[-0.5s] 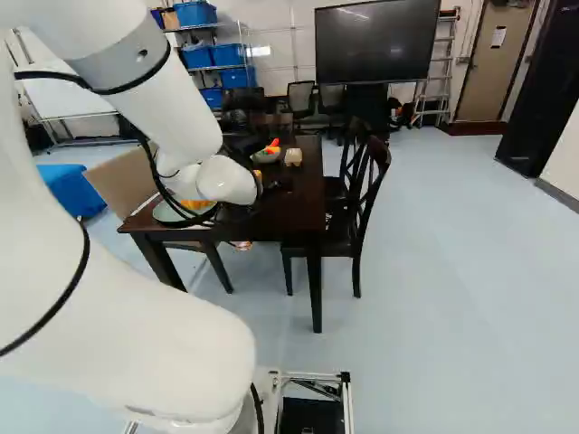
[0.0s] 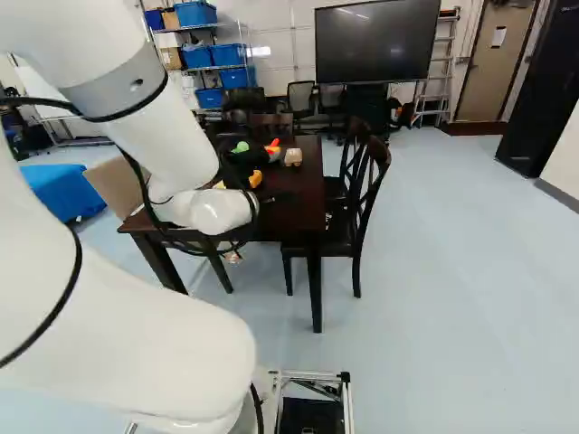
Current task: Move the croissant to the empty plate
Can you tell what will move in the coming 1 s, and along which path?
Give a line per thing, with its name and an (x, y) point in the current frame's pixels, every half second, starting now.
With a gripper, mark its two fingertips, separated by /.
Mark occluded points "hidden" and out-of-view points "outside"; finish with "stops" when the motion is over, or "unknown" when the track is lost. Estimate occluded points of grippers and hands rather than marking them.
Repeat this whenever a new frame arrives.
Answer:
black robot gripper: (261, 184)/(292, 193) (254, 193)/(289, 202) (248, 199)/(285, 205)

